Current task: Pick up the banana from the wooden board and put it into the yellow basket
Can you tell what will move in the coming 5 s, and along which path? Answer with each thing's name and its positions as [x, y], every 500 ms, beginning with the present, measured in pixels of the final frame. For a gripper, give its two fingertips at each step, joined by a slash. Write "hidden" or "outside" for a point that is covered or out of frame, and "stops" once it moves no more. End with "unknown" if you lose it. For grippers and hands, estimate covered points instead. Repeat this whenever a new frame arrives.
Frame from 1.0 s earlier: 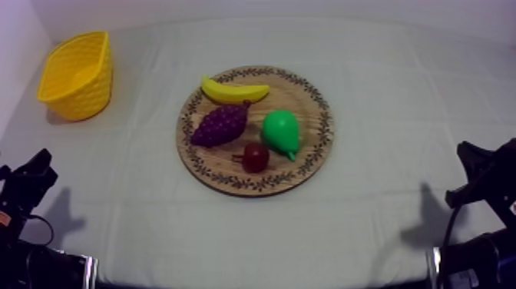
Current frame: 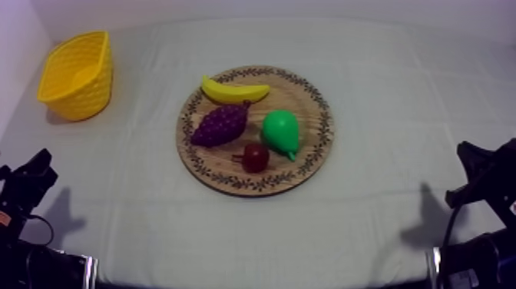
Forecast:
robot's left gripper: [48, 154]/[48, 154] [45, 156]/[45, 156] [12, 114]/[12, 114] [16, 17]/[16, 17] outside [184, 17]/[184, 17] [194, 36]/[206, 59] [206, 35]/[228, 81] [222, 51]/[243, 91] [230, 78]/[247, 109] [234, 94]/[243, 110]

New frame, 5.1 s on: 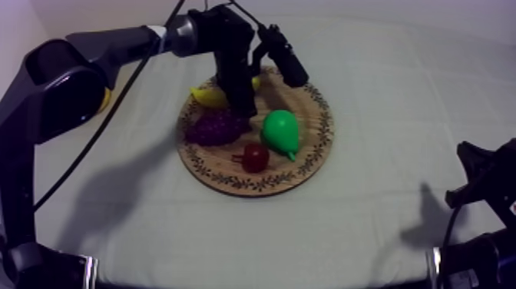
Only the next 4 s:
yellow banana: [226, 94] [210, 65] [120, 11] [63, 10] [76, 63] [82, 77] stops
robot's left gripper: [235, 95]/[243, 109] [219, 62]/[229, 75] outside outside [60, 32]/[79, 33] [38, 29]/[72, 28] [25, 20]/[50, 17] [23, 56]/[28, 55] [44, 133]/[44, 133]

